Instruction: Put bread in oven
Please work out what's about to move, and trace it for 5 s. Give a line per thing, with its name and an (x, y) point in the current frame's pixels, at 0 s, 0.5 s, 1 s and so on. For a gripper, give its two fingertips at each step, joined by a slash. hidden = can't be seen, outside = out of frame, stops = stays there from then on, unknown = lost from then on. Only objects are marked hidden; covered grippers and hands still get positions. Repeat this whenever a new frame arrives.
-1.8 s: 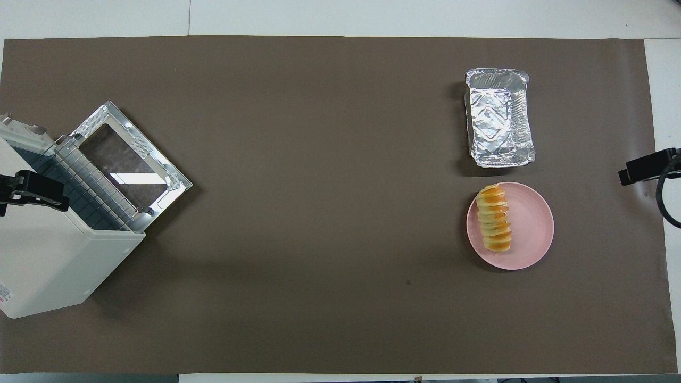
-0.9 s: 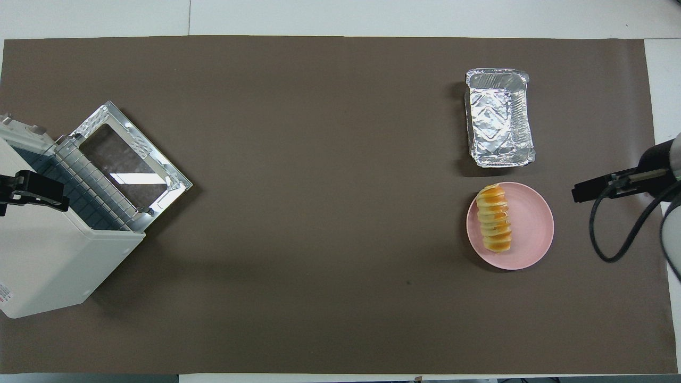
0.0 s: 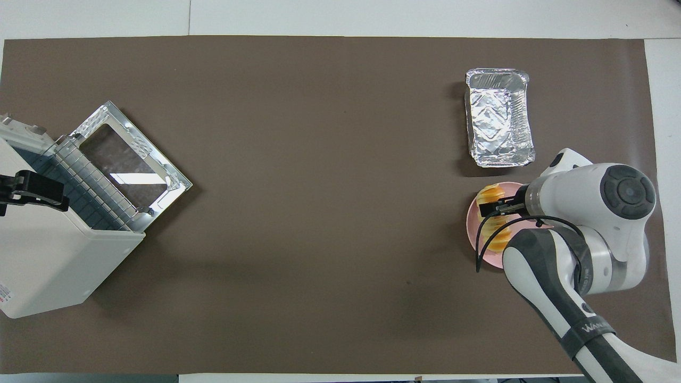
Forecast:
golden ridged bread roll: (494, 218) (494, 218) (494, 218) (494, 218) (510, 188) (520, 146) (511, 113) (495, 114) (495, 117) (489, 118) (484, 119)
robot's right gripper: (524, 201)/(486, 209) (514, 202)/(478, 211) (507, 206)/(475, 215) (494, 209)/(486, 211) (509, 185)/(504, 186) (520, 134)/(515, 135) (511, 104)/(506, 104) (498, 104)/(493, 105) (501, 109)/(491, 110) (529, 108)/(492, 111) (547, 105)/(509, 112)

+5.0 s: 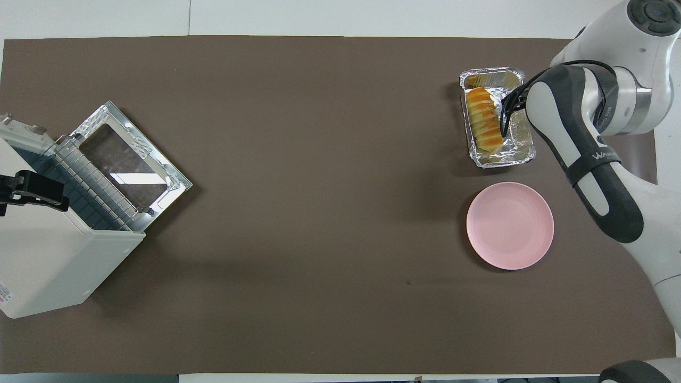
golden ridged bread roll: (484, 119) (484, 119) (486, 120) (487, 126) (434, 127) (342, 155) (309, 171) (298, 178) stops
aluminium foil tray: (497, 117) (497, 117) (498, 118) (499, 123) (444, 123) (346, 152) (313, 170) (303, 178) stops
robot's right gripper: (545, 105)/(507, 112) (539, 114)/(509, 121) (522, 117)/(521, 117) (524, 119)/(524, 119) (484, 115)/(483, 115) (376, 148)/(376, 148) (336, 177)/(336, 177) (330, 178)/(330, 178) (340, 182)/(313, 179) (402, 165)/(362, 153) (530, 147)/(487, 141)

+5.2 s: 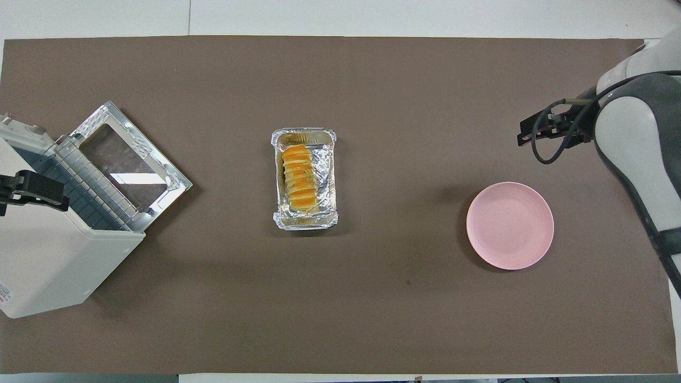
aluminium foil tray: (304, 179) (304, 179) (304, 179) (304, 179) (304, 179) (304, 179) (304, 179) (304, 179) (299, 176) (287, 171) (275, 167)
robot's left gripper: (61, 204)/(2, 209) (61, 204)/(2, 209) (61, 204)/(2, 209) (61, 204)/(2, 209) (61, 204)/(2, 209) (61, 204)/(2, 209) (90, 196)/(31, 198) (297, 167)/(250, 170) (363, 185)/(324, 186) (351, 187)/(332, 188) (326, 181)/(326, 182)
robot's right gripper: (563, 143)/(520, 141) (630, 152)/(580, 157) (676, 174)/(618, 181) outside/(632, 184) outside/(640, 184) outside/(636, 183) outside/(637, 185) outside/(631, 186) stops

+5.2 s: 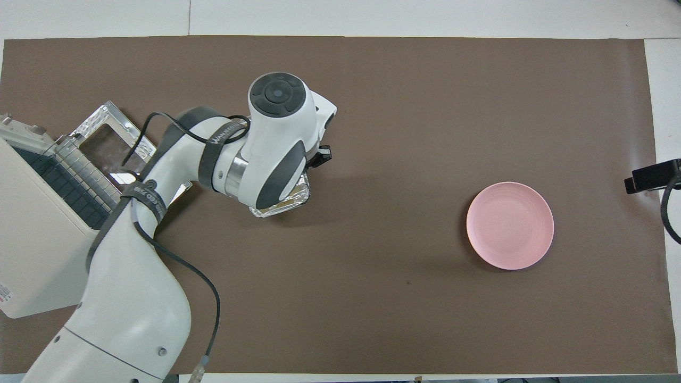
golden ridged bread roll: hidden (125, 151) (66, 163) (80, 176) (67, 186) stops
aluminium foil tray: (271, 165) (123, 148) (66, 157) (79, 171) (66, 176) stops
robot's left gripper: (304, 168)/(303, 168) (156, 135)/(155, 135) (99, 149)/(98, 149) (112, 160)/(111, 160) (95, 172)/(94, 172) (97, 177)/(92, 180) (91, 136)/(49, 159) (56, 169)/outside (60, 201)/(0, 208) (57, 200)/outside (67, 191)/(10, 193)

